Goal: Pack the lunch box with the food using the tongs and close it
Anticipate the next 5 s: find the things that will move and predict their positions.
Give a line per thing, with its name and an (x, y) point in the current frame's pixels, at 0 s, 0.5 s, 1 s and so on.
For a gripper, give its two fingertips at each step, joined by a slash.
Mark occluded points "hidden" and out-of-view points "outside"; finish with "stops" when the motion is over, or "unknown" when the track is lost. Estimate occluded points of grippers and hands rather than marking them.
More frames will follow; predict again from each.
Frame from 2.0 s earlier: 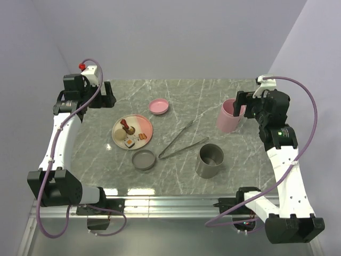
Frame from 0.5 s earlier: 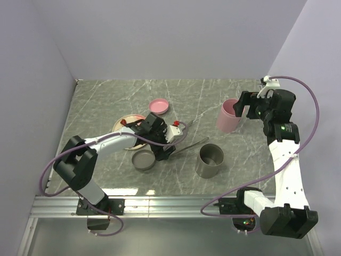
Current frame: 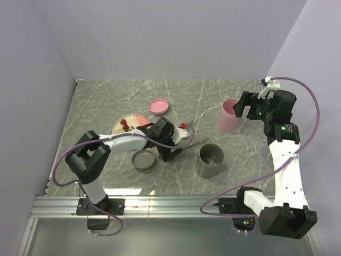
metal tongs: (182, 143) (184, 143) (184, 143) (178, 138) (178, 124) (173, 115) (169, 117) (167, 117) (169, 122) stops
robot's left gripper: (166, 144)/(173, 159) (172, 144)/(180, 157) (176, 140)/(184, 152) (173, 137)/(179, 145) (173, 122)/(180, 130) (166, 114)/(172, 121) (163, 118)/(168, 124) (164, 119)/(169, 125) (167, 126)/(171, 133) stops
robot's right gripper: (234, 106)/(253, 107) (235, 106)/(253, 107) (235, 106)/(254, 107) (234, 106)/(252, 107) (232, 108)/(249, 107) (211, 117)/(225, 102) (186, 135)/(191, 112) (174, 136)/(174, 115) (172, 132)/(170, 117) (171, 127)/(170, 122) (171, 126)/(171, 121)

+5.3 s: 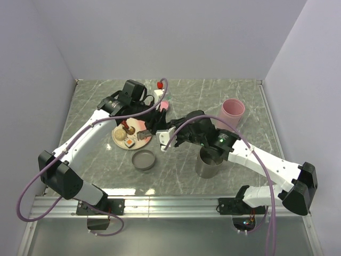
metal tongs: (169, 124) (164, 124) (143, 119) (120, 129) (108, 136) (102, 140) (103, 140) (103, 140) (104, 135) (120, 118) (159, 98)
beige steamed bun: (120, 134) (120, 134) (120, 134) (120, 134) (120, 134) (120, 134) (120, 134) (120, 134) (121, 129) (140, 112) (183, 91)
robot's left gripper: (167, 128)/(171, 135) (163, 130)/(166, 134) (137, 119)/(143, 125) (111, 128)/(118, 135) (90, 135)/(98, 143) (92, 140)/(100, 148) (94, 139)/(101, 146) (95, 139)/(102, 146) (98, 141)/(103, 145) (106, 123)/(110, 128) (157, 99)/(160, 103)
robot's right gripper: (172, 125)/(171, 120) (174, 131)/(174, 113) (182, 141)/(184, 119) (196, 130)/(206, 111) (199, 130)/(211, 112) (200, 131)/(211, 114) (201, 131)/(212, 114) (201, 131)/(212, 114) (202, 130)/(214, 113) (205, 125)/(218, 110) (223, 107)/(240, 100)

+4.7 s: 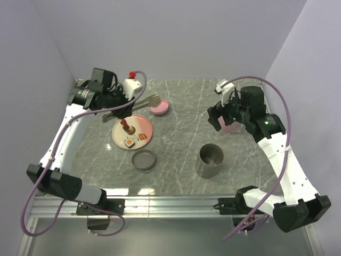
metal tongs: (133, 108) (179, 98) (206, 102) (212, 107) (214, 106) (201, 105) (156, 101) (121, 130) (113, 141) (112, 145) (113, 148)
beige steamed bun: (155, 101) (204, 92) (230, 96) (234, 103) (234, 101) hidden hidden hidden hidden hidden hidden
robot's left gripper: (128, 109)/(132, 114) (184, 96)/(187, 101) (204, 105)/(207, 108) (206, 108)/(209, 113) (207, 106)/(212, 114) (198, 105)/(203, 114) (147, 101)/(154, 109) (105, 131)/(114, 137) (103, 148)/(111, 154) (102, 149)/(110, 155) (106, 149)/(114, 155)
robot's right gripper: (209, 119)/(224, 107) (238, 94)/(256, 94) (261, 83)/(275, 89) (258, 83)/(271, 89) (258, 83)/(271, 88) (257, 83)/(270, 88) (256, 84)/(268, 88) (245, 91)/(258, 95) stops

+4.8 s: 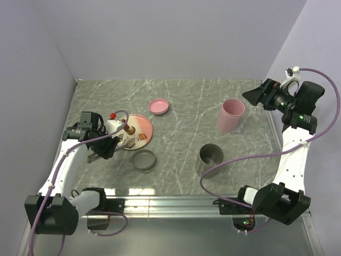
metal tongs: (112, 148) (113, 149) (113, 148) (128, 129) (177, 100) (214, 102) (216, 104) (216, 103) (174, 89) (124, 108) (108, 130)
sushi roll piece: (129, 143) (130, 143) (131, 141) (149, 124) (199, 97) (237, 99) (234, 106) hidden hidden hidden hidden
robot's left gripper: (104, 149)/(112, 155) (107, 151)/(115, 157) (108, 151)/(113, 155) (122, 132)/(126, 137) (177, 99)/(180, 103) (210, 104)/(213, 109) (210, 108)/(213, 113) (209, 103)/(214, 112) (175, 87)/(182, 95) (108, 111)/(119, 114) (101, 133)/(111, 135)
robot's right gripper: (244, 94)/(256, 97) (244, 94)/(256, 97) (244, 94)/(256, 97) (244, 93)/(256, 97) (256, 86)/(269, 91) (265, 82)/(278, 89) (265, 82)/(278, 89) (265, 82)/(276, 90) (266, 76)/(279, 82) (249, 87)/(261, 92) (249, 87)/(262, 92)

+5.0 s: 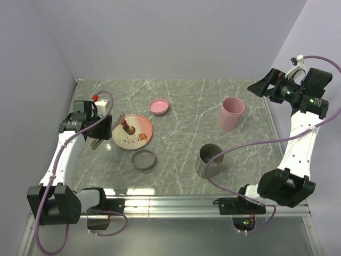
metal tongs: (108, 131) (110, 132) (117, 132) (120, 131) (120, 130) (120, 127) (121, 121) (142, 120) (164, 128) (182, 140) (169, 130)
red sausage: (125, 124) (125, 124) (127, 122) (129, 123) (131, 124) (133, 122) (135, 116) (164, 117) (191, 129) (212, 148) hidden
robot's left gripper: (101, 134)/(111, 135) (104, 136)/(113, 137) (112, 136)/(120, 138) (115, 135)/(122, 136) (116, 135)/(122, 136) (117, 127)/(122, 129) (118, 124)/(123, 126) (135, 122)/(138, 124) (166, 128)/(168, 131) (181, 143)/(182, 147) (180, 139)/(183, 147)

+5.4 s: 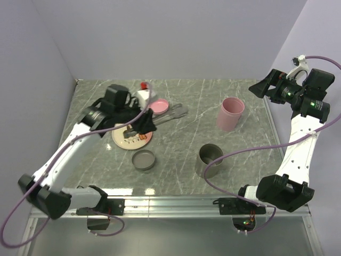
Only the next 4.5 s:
metal tongs: (158, 121) (128, 131) (119, 133) (121, 132) stops
robot's left gripper: (152, 123)/(157, 129) (117, 135)/(124, 141) (112, 131)/(117, 140) (117, 130)/(120, 139) (117, 132)/(120, 140) (117, 134)/(119, 141) (117, 134)/(119, 140) (115, 130)/(118, 139) (115, 133)/(117, 142) (117, 133)/(118, 140)

